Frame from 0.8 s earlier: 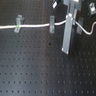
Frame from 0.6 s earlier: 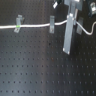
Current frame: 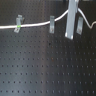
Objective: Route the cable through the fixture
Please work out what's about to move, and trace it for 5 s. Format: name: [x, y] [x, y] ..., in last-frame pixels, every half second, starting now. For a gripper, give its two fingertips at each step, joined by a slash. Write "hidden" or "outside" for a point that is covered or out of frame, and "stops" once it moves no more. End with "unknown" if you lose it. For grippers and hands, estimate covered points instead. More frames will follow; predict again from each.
white cable with colored marks: [53, 21] [55, 21] [56, 21] [55, 21] [53, 22] [52, 20] [53, 20] [54, 19] [53, 22] [51, 23] [50, 24]
robot gripper: [77, 13]/[75, 12] [78, 9]/[76, 7] [81, 8]/[79, 7] [79, 10]/[77, 9] [75, 12]/[73, 10] [73, 12]/[72, 11] [75, 10]/[74, 9] [75, 9]/[76, 8] [73, 10]/[73, 8] [71, 12]/[71, 11] [70, 14]/[70, 12]

